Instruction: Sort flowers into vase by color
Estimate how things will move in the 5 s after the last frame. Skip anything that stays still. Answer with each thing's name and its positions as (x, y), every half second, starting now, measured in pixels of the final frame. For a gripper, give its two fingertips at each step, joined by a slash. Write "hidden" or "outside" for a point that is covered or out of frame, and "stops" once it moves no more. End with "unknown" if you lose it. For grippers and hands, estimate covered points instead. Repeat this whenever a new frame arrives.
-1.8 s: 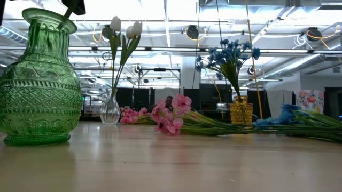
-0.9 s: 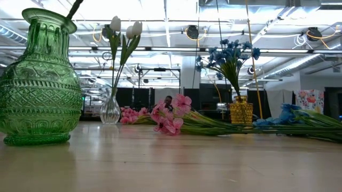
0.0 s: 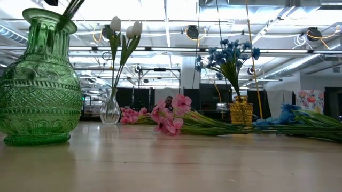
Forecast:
flower bunch with dark green stems: (64, 19) (60, 25) (59, 27) stops
pink flower bunch with broad blossoms: (209, 121) (209, 121) (209, 121) (209, 121) (206, 119) (204, 121) (202, 123) (192, 122) (212, 52) (245, 6) hidden
robot's right gripper: outside outside (263, 4)/(268, 22) (273, 92)/(273, 89) (289, 137)/(281, 129) (285, 120)/(279, 120) (286, 144)/(279, 142) (274, 140)/(274, 140) (237, 65)/(237, 65) outside outside

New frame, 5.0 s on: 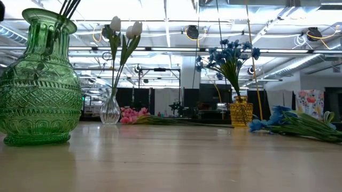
pink flower bunch with broad blossoms: hidden (165, 6) (163, 4) (161, 6) (161, 6) (159, 4) hidden hidden (58, 10) (60, 16) (59, 18)

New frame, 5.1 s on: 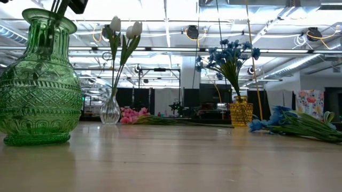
pink flower bunch with broad blossoms: (59, 19) (56, 37) (53, 49) stops
pink flower bunch: (159, 118) (159, 118) (159, 118) (159, 118) (159, 118) (159, 118) (159, 118) (158, 118) (159, 118) (161, 116) (180, 75)
robot's right gripper: outside outside outside (194, 55)/(200, 56) (177, 88)/(183, 85) (175, 115)/(179, 111) (177, 119)/(180, 115) (176, 127)/(179, 124) (178, 127)/(178, 127) (186, 121)/(186, 121) (202, 81)/(202, 81)

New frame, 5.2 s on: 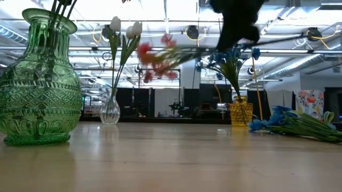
robot's right gripper: (217, 54)/(217, 54) outside outside outside outside outside outside outside outside outside outside

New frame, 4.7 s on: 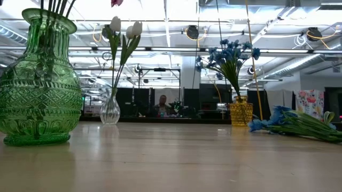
pink flower bunch: hidden hidden hidden hidden hidden (44, 28) (43, 36) (43, 40) stops
robot's right gripper: outside outside outside outside outside outside outside outside (263, 12)/(275, 26) (317, 84)/outside (307, 126)/(341, 130)

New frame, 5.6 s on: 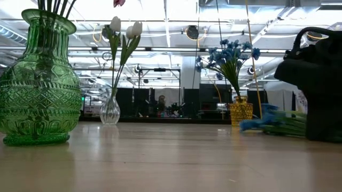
blue flower bunch: (291, 124) (263, 75) (301, 4) (279, 12) hidden hidden hidden hidden hidden hidden hidden
robot's right gripper: (310, 140)/(323, 141) (281, 94)/(281, 94) outside outside outside outside outside outside outside outside outside

